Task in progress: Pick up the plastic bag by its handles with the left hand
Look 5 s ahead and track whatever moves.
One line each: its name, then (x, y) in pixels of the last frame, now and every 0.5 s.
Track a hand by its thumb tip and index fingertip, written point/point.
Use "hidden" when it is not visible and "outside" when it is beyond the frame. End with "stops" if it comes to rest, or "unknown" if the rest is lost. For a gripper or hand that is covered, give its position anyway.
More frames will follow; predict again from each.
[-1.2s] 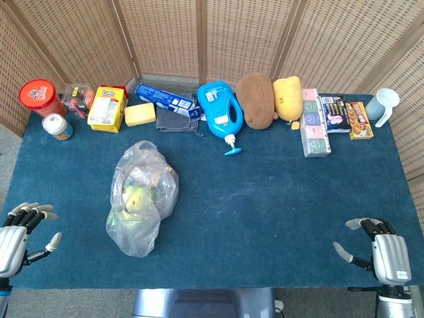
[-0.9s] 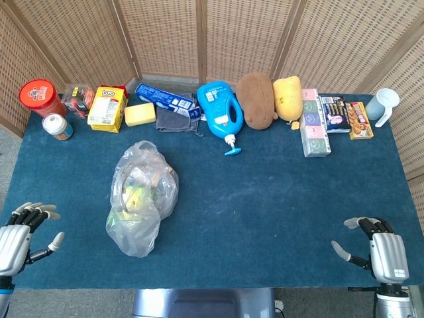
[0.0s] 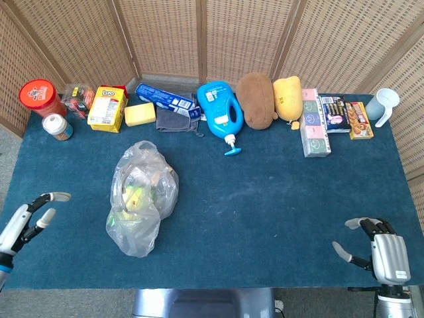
left robot hand: (54, 210)/(70, 197) (61, 189)/(88, 187) (72, 170)/(106, 178) (77, 166)/(111, 175) (83, 163)/(116, 173) (96, 162)/(126, 173) (114, 156)/(141, 169) (122, 149)/(147, 161) (115, 147)/(142, 156) (103, 144)/(135, 150) (102, 146)/(133, 153)
right robot hand: (333, 242)/(346, 224) (336, 242)/(348, 224) (339, 242)/(351, 225) (340, 243)/(352, 225) (341, 243)/(354, 226) (344, 245)/(357, 228) (349, 247)/(362, 230) (353, 249)/(366, 231) stops

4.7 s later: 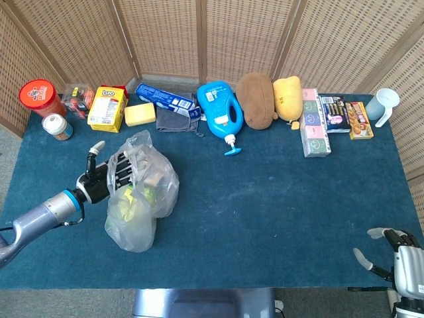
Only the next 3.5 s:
left robot hand: (104, 142)/(136, 150) (101, 149)/(131, 156) (104, 148)/(135, 155) (101, 144)/(133, 150) (105, 136)/(139, 140) (131, 137)/(164, 140) (150, 139)/(169, 141) (146, 131)/(156, 129)

